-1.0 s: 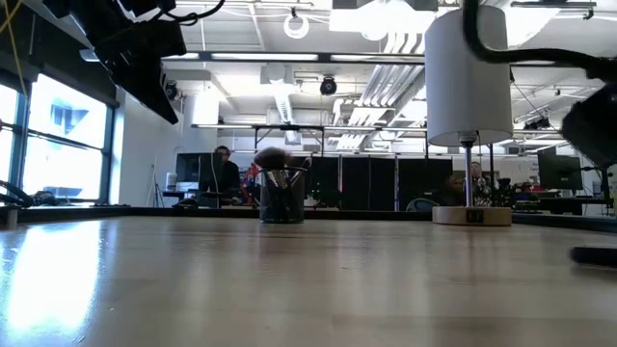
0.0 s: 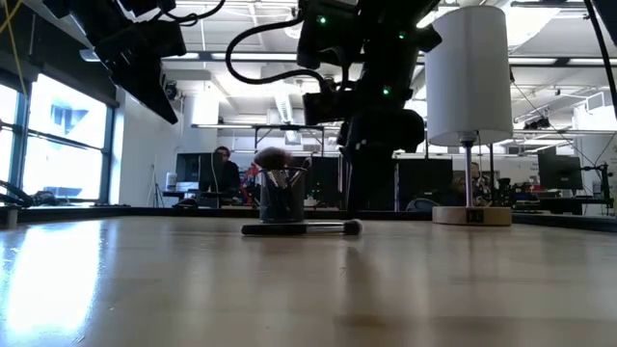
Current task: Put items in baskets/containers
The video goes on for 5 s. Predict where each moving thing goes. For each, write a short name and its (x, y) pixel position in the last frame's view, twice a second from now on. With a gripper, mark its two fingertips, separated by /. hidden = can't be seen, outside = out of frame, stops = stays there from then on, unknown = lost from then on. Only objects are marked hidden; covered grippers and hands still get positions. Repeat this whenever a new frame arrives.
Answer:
black-handled makeup brush: (303, 228) (304, 228) (304, 228) (304, 228) (304, 228) (304, 228) (299, 218) (284, 171) (296, 137) (291, 139) (286, 142)
robot's left gripper: (175, 121)/(175, 121) (185, 115)/(185, 115) (232, 121)/(232, 112) (300, 150)/(303, 147) (337, 196)/(343, 196) (351, 223)/(358, 224) (345, 253)/(346, 254) (344, 181)/(344, 181) (335, 129)/(335, 129) (287, 80)/(287, 80) (295, 108)/(295, 108)
robot's right gripper: (353, 213)/(352, 211) (362, 202)/(362, 202) (442, 172)/(442, 172) (477, 140)/(477, 140) (504, 156)/(504, 156) (508, 158)/(508, 158) (508, 158)/(508, 158) (498, 156)/(498, 156) (485, 148)/(485, 148) (459, 135)/(460, 135) (441, 122)/(441, 123)

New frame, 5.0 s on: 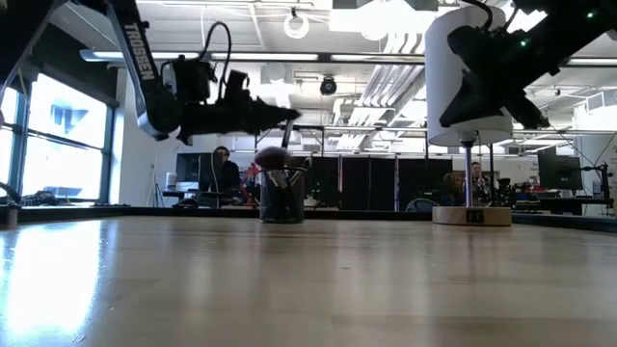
black-handled makeup brush: (286, 142) (285, 168) (284, 183) stops
robot's left gripper: (295, 108)/(295, 108) (296, 130)/(297, 128) (292, 110)/(292, 104) (294, 105)/(294, 104) (287, 86)/(287, 86) (259, 49)/(259, 49) (194, 63)/(194, 63) (144, 71)/(144, 71) (114, 33)/(114, 33) (129, 71)/(128, 71) (129, 72)/(129, 72)
robot's right gripper: (441, 122)/(441, 123) (435, 118)/(435, 118) (434, 120)/(434, 120) (454, 138)/(454, 138) (482, 113)/(482, 113) (493, 83)/(493, 83) stops

